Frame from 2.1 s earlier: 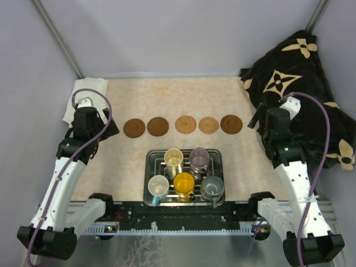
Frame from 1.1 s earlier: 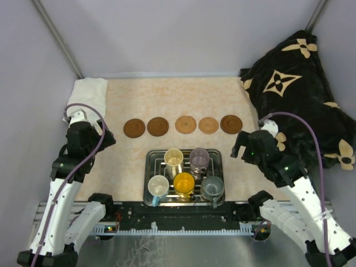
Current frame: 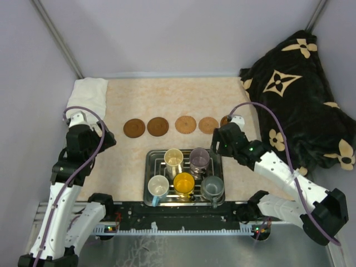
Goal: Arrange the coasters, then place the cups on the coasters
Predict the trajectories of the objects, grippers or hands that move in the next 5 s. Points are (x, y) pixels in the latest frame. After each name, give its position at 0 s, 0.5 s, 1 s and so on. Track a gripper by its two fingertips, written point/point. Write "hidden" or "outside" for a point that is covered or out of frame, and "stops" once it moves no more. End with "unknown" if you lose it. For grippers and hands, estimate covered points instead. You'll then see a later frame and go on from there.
purple mug with black handle: (199, 161) (199, 161) (199, 162) (198, 163) (199, 157) (207, 133) (227, 113) (228, 113) (231, 112) (231, 116) (232, 117)
robot's left gripper: (93, 143)/(112, 134) (94, 143)/(113, 134) (94, 143)/(113, 134) (95, 143)/(114, 134) (96, 143)/(115, 134) (98, 143)/(117, 135) (101, 142)/(120, 135) stops
robot's right gripper: (212, 147)/(227, 148) (204, 157)/(218, 156) (204, 158)/(213, 158) (206, 160)/(207, 160) (209, 155)/(210, 155) (216, 133)/(217, 133) (238, 111)/(239, 111) (238, 114)/(239, 114) (241, 113)/(242, 113) (241, 117)/(242, 118) (242, 118)/(243, 119)

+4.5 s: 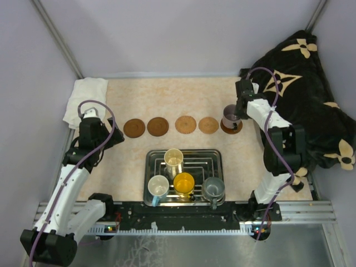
robot's left gripper: (103, 141)/(121, 133) (103, 141)/(121, 133) (103, 141)/(121, 133) (103, 141)/(121, 133) (103, 141)/(121, 133) (103, 141)/(121, 133) (103, 141)/(122, 133) (110, 140)/(127, 134) stops
robot's right gripper: (241, 117)/(242, 117) (242, 118)/(243, 119) (242, 119)/(242, 119) (242, 119)/(243, 119) (240, 121)/(245, 122) (239, 107)/(245, 109) (234, 112)/(245, 114) (222, 160)/(233, 161) (218, 176)/(229, 177) (222, 173)/(233, 173) (216, 179)/(227, 179)

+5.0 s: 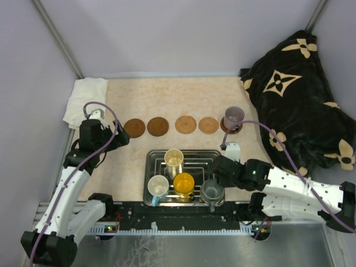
grey-green mug: (212, 192) (212, 193) (212, 191) (210, 179) (208, 143) (203, 115) (206, 115) (208, 115) (208, 117) (210, 119) (210, 120)
robot's right gripper: (216, 179)/(226, 179) (217, 187)/(226, 186) (224, 190)/(225, 190) (219, 176)/(220, 176) (220, 138)/(222, 138) (213, 109)/(214, 109) (215, 106)/(216, 105) (218, 111)/(219, 111) (217, 115)/(218, 114) (218, 116)/(220, 115) (219, 117)/(220, 116)

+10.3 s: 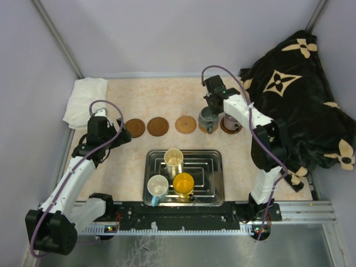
robot's right gripper: (217, 112)/(218, 112) (217, 114)/(218, 114) (218, 114)/(219, 114) (216, 112)/(220, 111) (215, 107)/(220, 106) (216, 107)/(217, 107) (201, 129)/(203, 128) (185, 164)/(194, 160) (190, 175)/(199, 171) (187, 181)/(195, 176) (193, 181)/(194, 180)

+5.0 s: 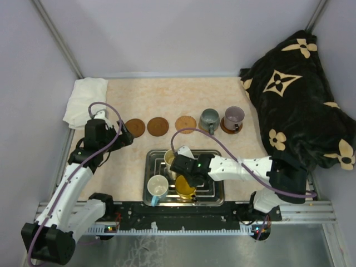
amber glass mug: (185, 187) (185, 168) (181, 125) (180, 109) (180, 110) (182, 118) (183, 119) (186, 119) stops
robot's right gripper: (193, 181)/(194, 180) (196, 161)/(198, 161) (197, 121)/(199, 121) (186, 106)/(188, 106) (189, 109)/(190, 108) (190, 119)/(192, 119) (191, 120)/(192, 119) (194, 120)/(196, 119) (194, 118)/(195, 118) (192, 119)/(196, 118) (188, 109)/(194, 109)

